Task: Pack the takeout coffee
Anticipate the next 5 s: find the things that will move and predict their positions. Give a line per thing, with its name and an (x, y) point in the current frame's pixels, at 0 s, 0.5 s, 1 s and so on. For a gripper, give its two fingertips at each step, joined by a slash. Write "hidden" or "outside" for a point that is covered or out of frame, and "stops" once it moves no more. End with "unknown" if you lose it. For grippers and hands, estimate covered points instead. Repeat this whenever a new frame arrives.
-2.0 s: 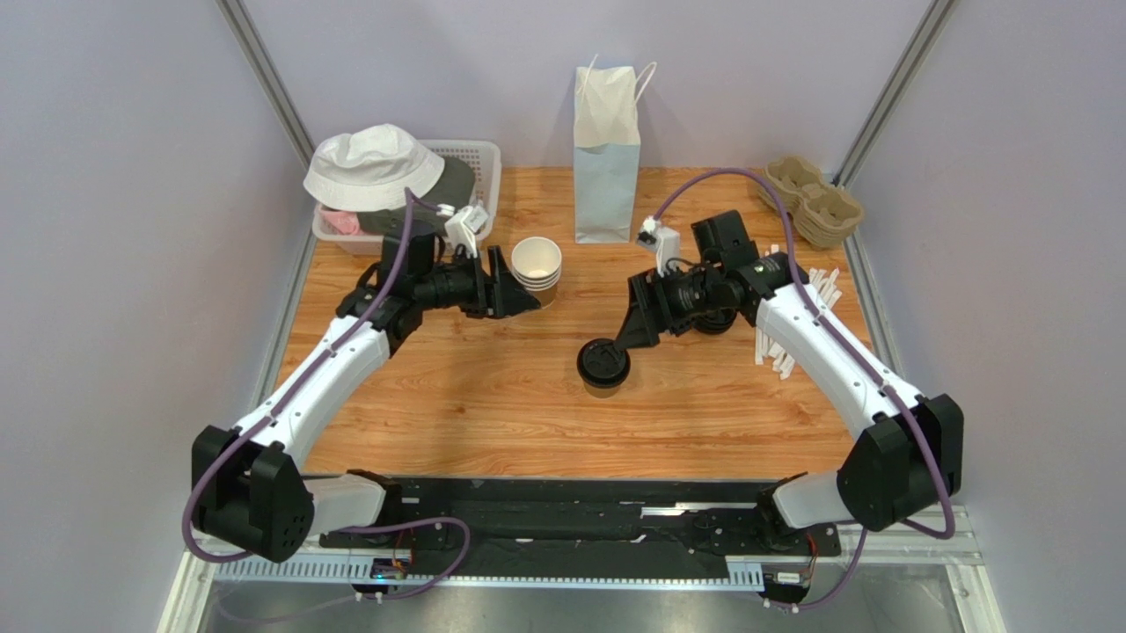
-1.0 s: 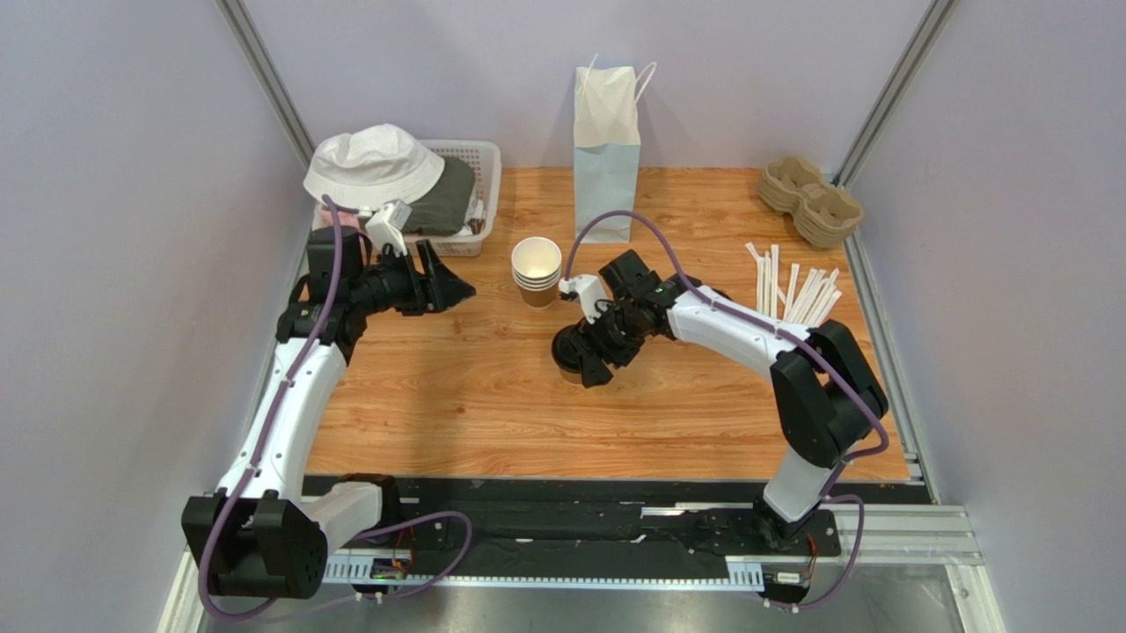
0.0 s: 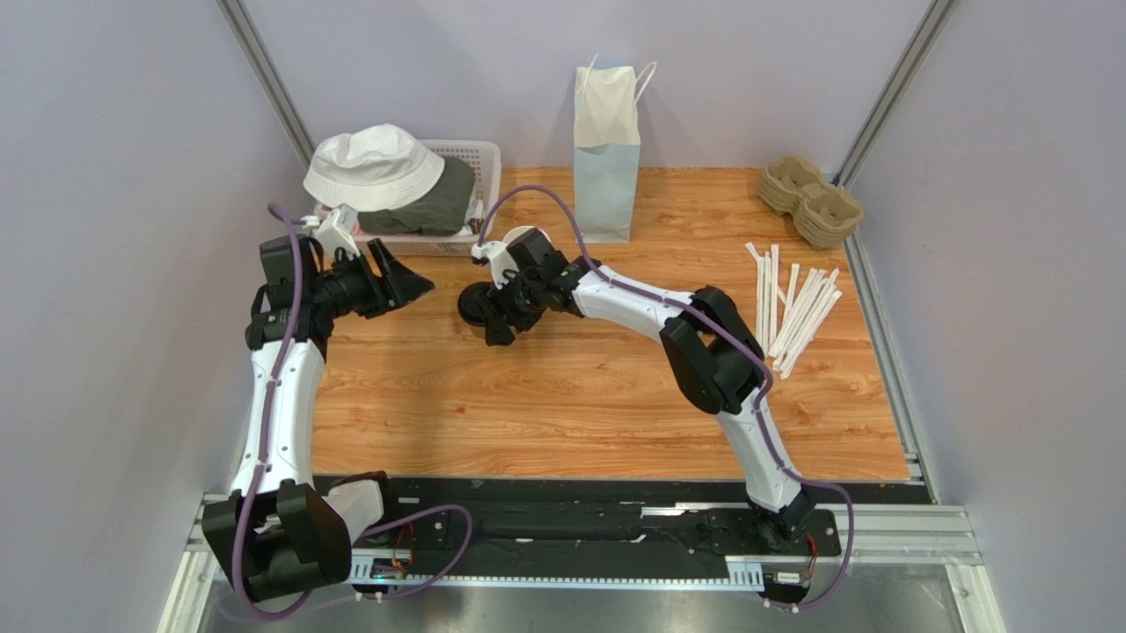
robot's left gripper: (411, 291)/(431, 284) (410, 291)/(431, 283) (410, 286)/(437, 281) (407, 257)/(439, 261) (415, 254)/(443, 258) (422, 253)/(448, 256) stops
robot's right gripper: (489, 342)/(508, 323) (486, 343)/(510, 321) (551, 318)/(578, 291) (681, 192)/(723, 184) (806, 209)/(836, 208) (811, 213)/(826, 211) (812, 208)/(826, 207) (811, 207)/(824, 206) (806, 209)/(818, 208) stops

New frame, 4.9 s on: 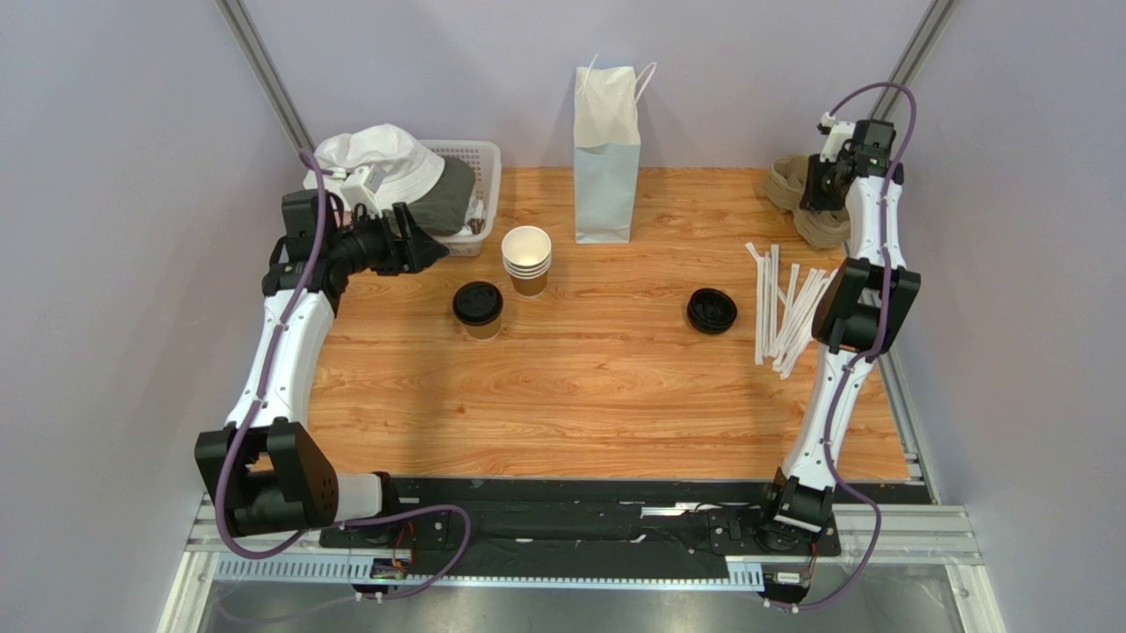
brown pulp cup carrier: (813, 200) (814, 199) (815, 197) (815, 198) (806, 192) (817, 158) (700, 233) (624, 319) (606, 348) (605, 360) (605, 366)
brown pulp cup carrier: (816, 197) (818, 195) (818, 194) (818, 194) (810, 189) (819, 155) (700, 230) (624, 315) (606, 345) (605, 357) (605, 362)
robot's left gripper: (424, 251)/(449, 250) (424, 250)/(449, 249) (424, 249)/(449, 248) (424, 249)/(449, 248) (424, 248)/(449, 247) (425, 244)/(450, 244) (469, 244)/(490, 266) (532, 275)/(539, 320) (544, 318)/(544, 342) (551, 356)/(548, 372) (553, 363)/(550, 376)
robot's right gripper: (806, 206)/(812, 206) (809, 202)/(812, 202) (816, 192)/(818, 192) (818, 194)/(821, 194) (810, 192)/(812, 192) (822, 159)/(825, 158) (711, 245)/(713, 243) (654, 343)/(655, 340) (642, 362)/(642, 360) (643, 370)/(644, 367) (641, 376)/(641, 373)

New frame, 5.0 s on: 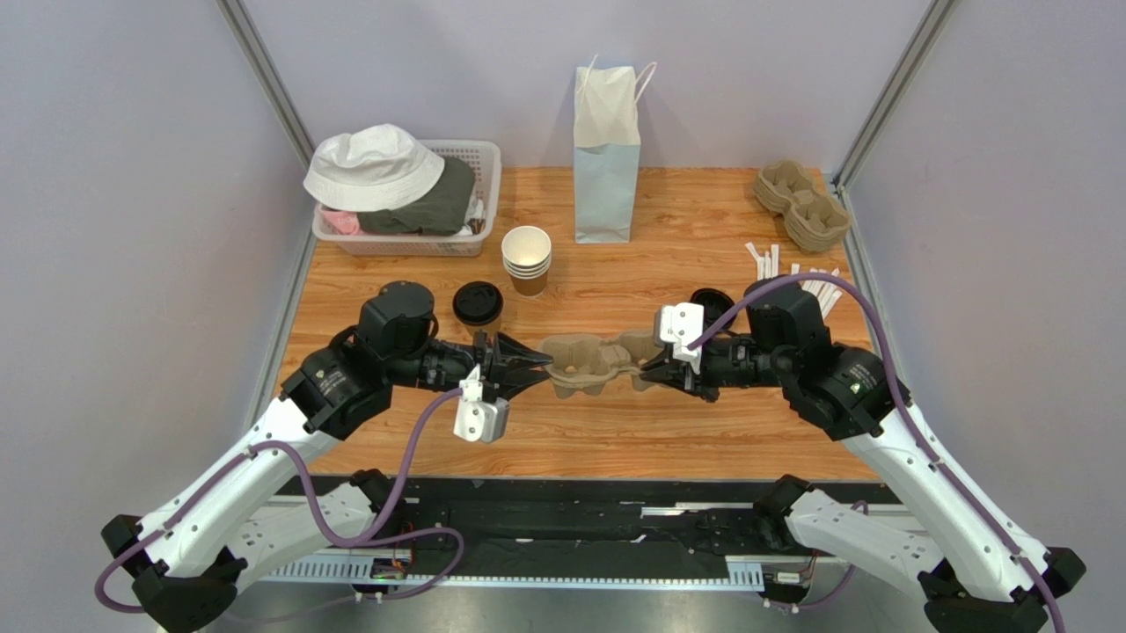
brown pulp cup carrier: (605, 366) (600, 366) (616, 396) (633, 450) stops
brown pulp cup carrier: (605, 362) (600, 360) (610, 367) (630, 355) (690, 295) (773, 215) (809, 185) stops
robot's left gripper: (553, 363)/(550, 376) (557, 375)/(553, 385) (560, 380)/(560, 380) (562, 376)/(562, 376) (553, 332)/(554, 378) (543, 328)/(549, 374) (523, 310)/(536, 354) (514, 306)/(527, 349) (517, 301)/(530, 344) (518, 301)/(531, 345) (486, 297)/(512, 330)
robot's right gripper: (641, 376)/(641, 373) (634, 369)/(635, 366) (630, 365)/(631, 363) (632, 363)/(632, 362) (684, 306)/(685, 306) (798, 195)/(798, 195) (821, 159)/(821, 159) (816, 165)/(817, 165) (792, 205)/(808, 181) (793, 166)/(826, 132) (664, 402)/(671, 365)

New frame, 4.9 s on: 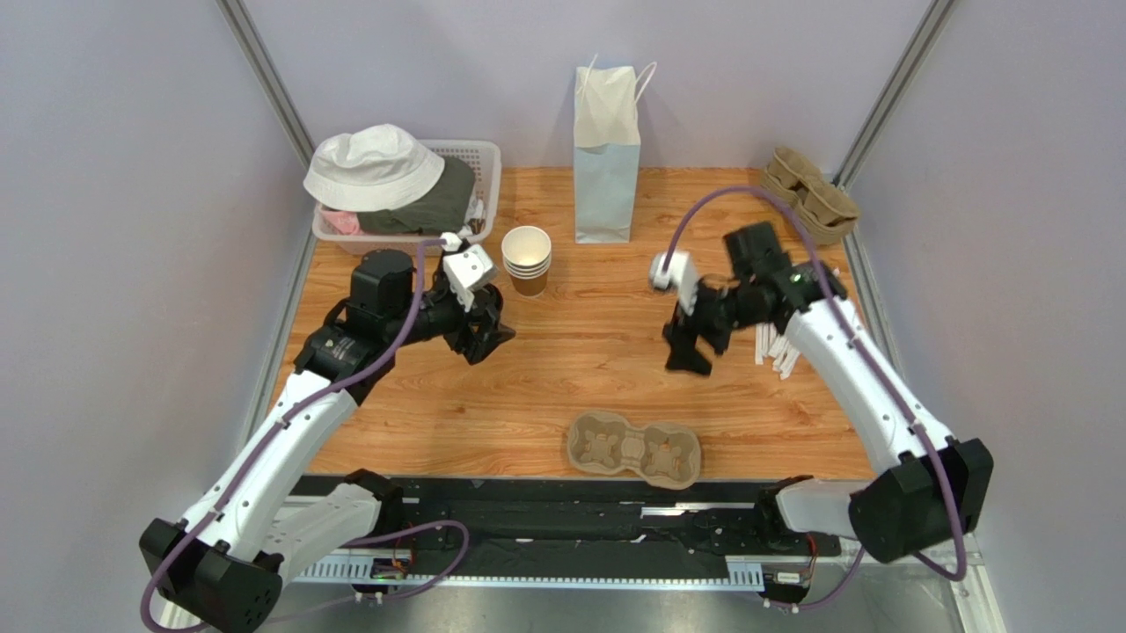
brown pulp cup carrier: (633, 450) (633, 450) (623, 445) (513, 413) (463, 392) stops
light blue paper bag with white handles: (605, 155) (605, 155) (605, 155) (605, 155) (605, 155) (605, 155) (605, 155) (604, 154) (616, 214) (623, 315) (623, 330)
robot's left gripper: (490, 297)/(515, 332) (458, 301)/(488, 328) (433, 307)/(466, 330) (404, 283)/(442, 295) (390, 278)/(428, 284) (388, 267)/(428, 273) (401, 263)/(438, 269) (403, 263)/(439, 271) (404, 244)/(439, 256) (420, 248)/(449, 262) (486, 230)/(508, 246)
robot's right gripper: (668, 368)/(679, 330) (654, 439)/(655, 406) (640, 424)/(640, 421) (537, 397)/(537, 396) (476, 373)/(479, 368) (479, 308)/(499, 283) (594, 151)/(625, 110) (598, 163)/(610, 140) (616, 175)/(616, 175) (616, 344)/(616, 342) (624, 320)/(640, 272)

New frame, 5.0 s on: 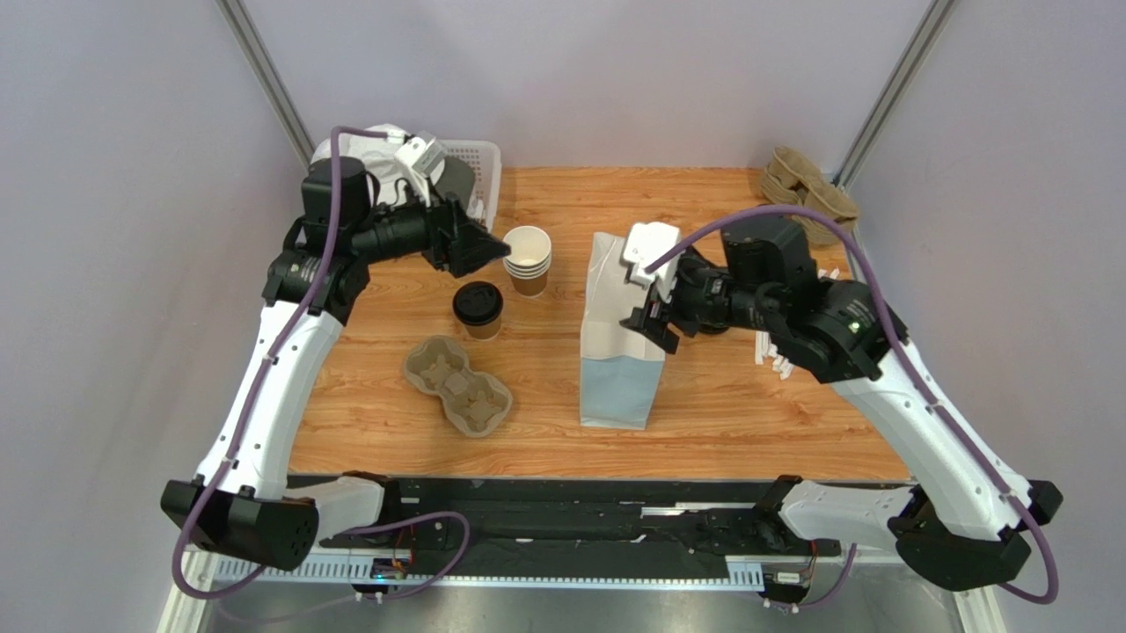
light blue paper bag with white handles: (623, 331) (623, 331) (623, 331) (623, 331) (623, 331) (605, 328) (593, 326) (608, 336) stops
robot's left gripper: (487, 230)/(508, 246) (568, 227)/(590, 249) (591, 246)/(612, 264) (606, 246)/(616, 253) (610, 248)/(610, 248) (586, 264)/(586, 264) (572, 265)/(572, 265) (593, 265)/(593, 265) (593, 268)/(594, 269) (592, 245)/(604, 250) (598, 255)/(598, 255)
robot's right gripper: (624, 320)/(640, 272) (687, 240)/(719, 229) (663, 257)/(687, 254) (669, 276)/(699, 269) (683, 280)/(710, 274) (691, 286)/(691, 286) (684, 295)/(699, 293) (660, 274)/(685, 272) (673, 267)/(674, 267) stops

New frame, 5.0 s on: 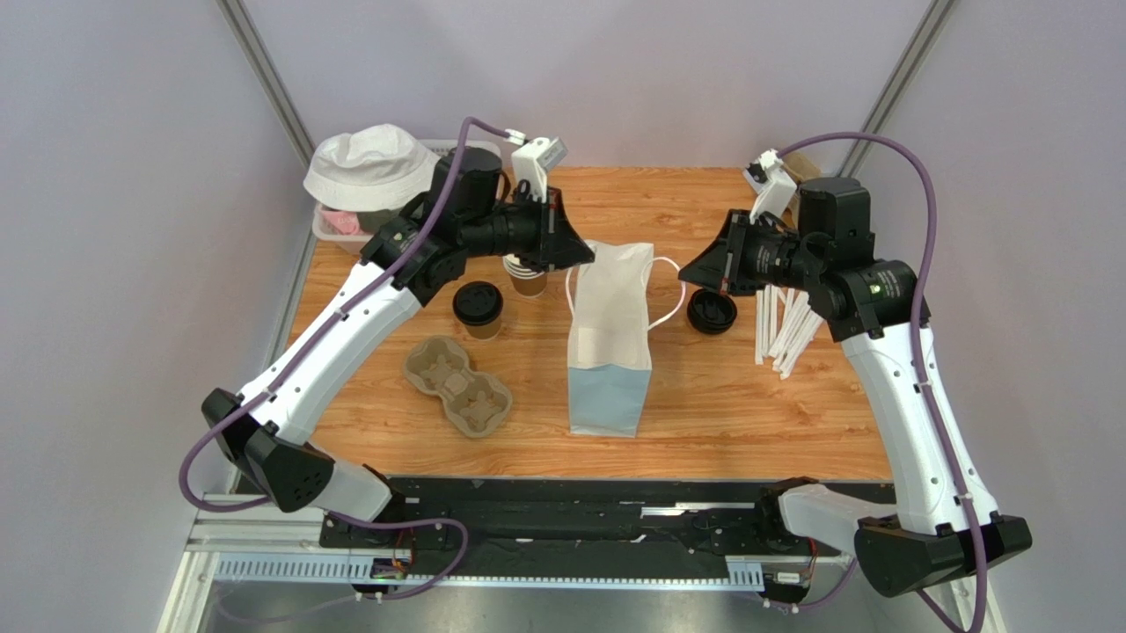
robot's left gripper: (593, 254)/(593, 254) (549, 279)/(549, 279) (547, 295)/(547, 295) (536, 322)/(536, 322) (549, 329)/(549, 329) (568, 326)/(568, 326) (573, 326)/(573, 326) (567, 328)/(575, 329) (539, 297)/(560, 306) (509, 269)/(537, 284) (390, 286)/(425, 293)
robot's right gripper: (682, 273)/(682, 273) (701, 297)/(701, 297) (703, 303)/(703, 303) (704, 305)/(704, 305) (704, 327)/(704, 327) (690, 341)/(690, 341) (675, 339)/(675, 339) (671, 334)/(671, 334) (677, 310)/(692, 309) (673, 290)/(708, 282) (667, 250)/(702, 235)

